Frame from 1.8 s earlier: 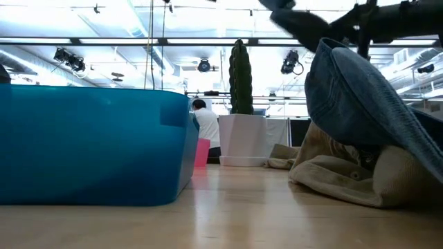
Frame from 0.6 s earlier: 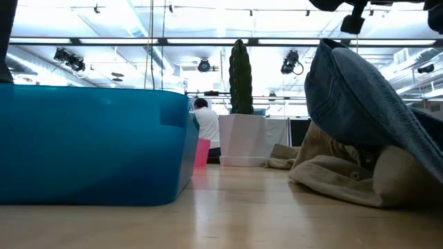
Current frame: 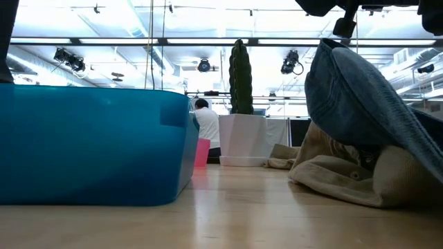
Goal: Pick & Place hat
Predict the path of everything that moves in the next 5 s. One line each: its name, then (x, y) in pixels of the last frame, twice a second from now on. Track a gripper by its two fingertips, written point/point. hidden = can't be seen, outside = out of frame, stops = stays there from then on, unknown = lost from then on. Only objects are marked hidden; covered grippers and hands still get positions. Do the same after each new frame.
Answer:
dark gray cap: (311, 2) (311, 2) hidden hidden hidden hidden hidden hidden (230, 22) (172, 62) (147, 85)
robot's left gripper: outside outside outside outside outside outside outside outside outside (145, 36)/(146, 36) (130, 58)/(130, 58)
robot's right gripper: outside outside outside outside outside outside outside/(299, 2) outside/(299, 3) outside/(298, 7) outside/(297, 10) outside/(296, 16)

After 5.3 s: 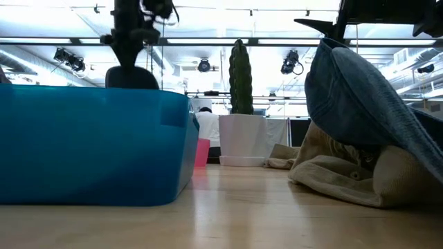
robot's left gripper: (128, 75)/(128, 75) (129, 94)/(130, 94) (129, 94)/(130, 94) (131, 95)/(131, 95) (133, 100)/(133, 100) (135, 107)/(135, 107) (135, 107)/(141, 108) (139, 108)/(153, 98) (146, 105)/(160, 88) (175, 50)/(183, 26) outside
robot's right gripper: outside/(296, 17) outside/(296, 18) outside/(296, 21) outside/(296, 21) outside/(296, 21) outside/(296, 21) outside/(296, 21) outside/(296, 22) outside/(296, 22) outside/(299, 16) outside

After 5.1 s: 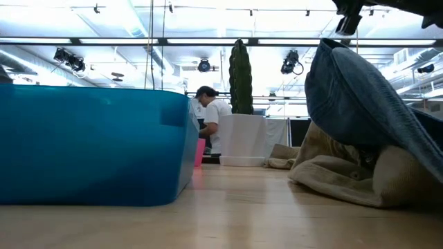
robot's right gripper: outside outside (343, 26)/(357, 42) (339, 91)/(364, 106) (339, 114)/(365, 130) (345, 124)/(372, 139) (346, 125)/(373, 139) (341, 130)/(367, 144) (335, 138)/(358, 150) (330, 147)/(352, 159) (329, 152)/(350, 163)

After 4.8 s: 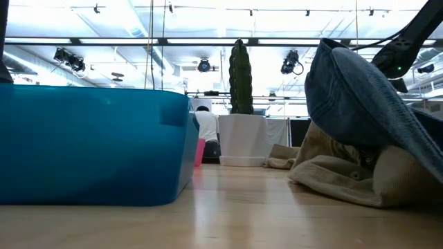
tan cap: (303, 156) (302, 156) (301, 152) (304, 120) (306, 46) hidden hidden hidden hidden hidden hidden
robot's right gripper: (328, 151)/(351, 163) (336, 156)/(347, 161) (335, 144)/(335, 145) (335, 103)/(335, 103) (342, 47)/(342, 48) outside outside outside outside outside outside

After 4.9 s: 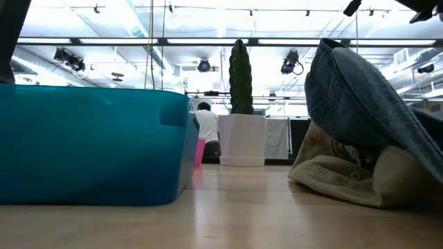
tan cap: hidden hidden hidden hidden hidden (211, 1) (162, 27) (99, 37) (97, 38) (98, 42) (125, 43)

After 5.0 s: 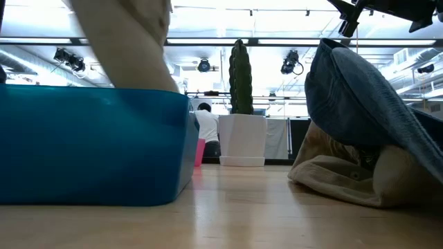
tan cap: (125, 43) (125, 54) (132, 64) (142, 71) (132, 75) (102, 73) (78, 74) (68, 76) (58, 76) (51, 76) (50, 76)
robot's left gripper: outside outside (166, 14)/(163, 14) (173, 31)/(171, 31) (153, 89)/(151, 89) (123, 89)/(121, 89) (73, 91)/(69, 91) (71, 92)/(50, 82) (67, 94)/(18, 71) (50, 46)/outside (114, 27)/outside
robot's right gripper: outside outside outside outside outside outside outside/(320, 1) outside/(320, 1) outside/(320, 1) outside/(320, 4) outside/(320, 6)

